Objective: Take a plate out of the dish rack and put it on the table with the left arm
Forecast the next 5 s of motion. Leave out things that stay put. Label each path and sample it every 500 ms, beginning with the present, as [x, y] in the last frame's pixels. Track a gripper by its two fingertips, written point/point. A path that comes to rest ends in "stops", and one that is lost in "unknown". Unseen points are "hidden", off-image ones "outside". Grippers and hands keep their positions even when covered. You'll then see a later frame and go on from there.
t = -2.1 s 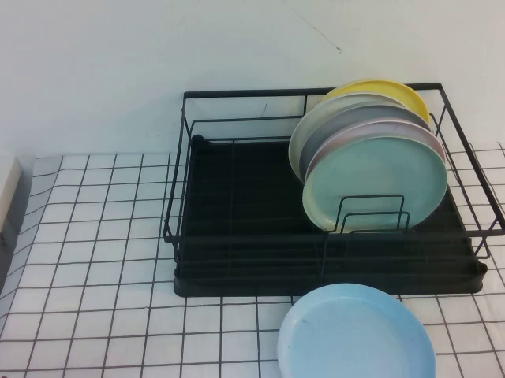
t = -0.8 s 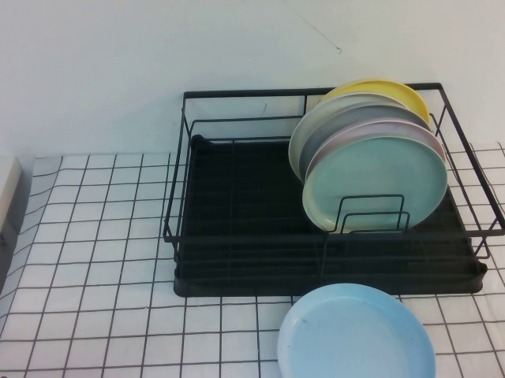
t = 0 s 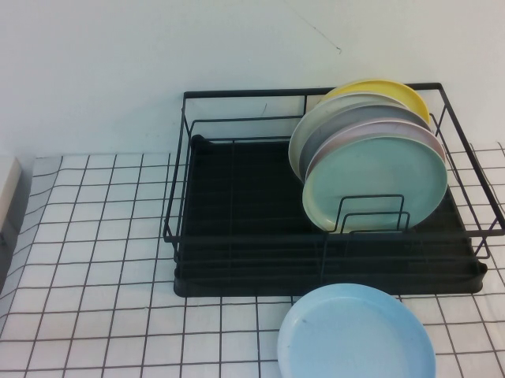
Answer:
teal plate: [375, 185] [375, 185] [375, 185] [375, 185] [375, 185] [375, 185] [376, 187] [382, 168] [395, 139] [418, 172] [388, 296]
robot's left gripper: outside outside outside [59, 244]/[59, 244] [269, 143]/[271, 145] [340, 146]/[352, 170] [340, 148]/[343, 156] [342, 144]/[343, 148] [352, 85]/[354, 87] [374, 85]/[375, 86] [336, 228]/[337, 228]

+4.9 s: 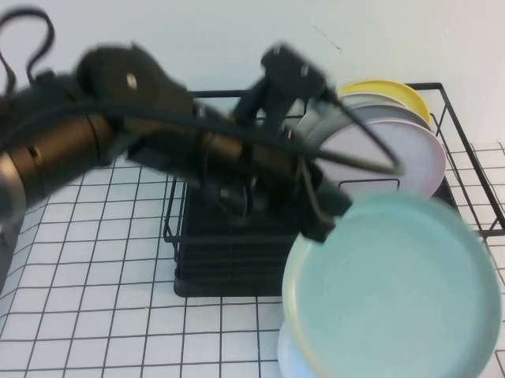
teal plate: [392, 294] [358, 313] [356, 327] [358, 341] stops
robot's left gripper: [343, 204]/[344, 204] [293, 267]/[294, 268] [307, 288]/[308, 288] [292, 277]/[317, 290] [304, 246]/[304, 246] [311, 238]/[312, 239] [237, 142]/[237, 142] [47, 279]/[47, 279] [25, 356]/[25, 356] outside outside

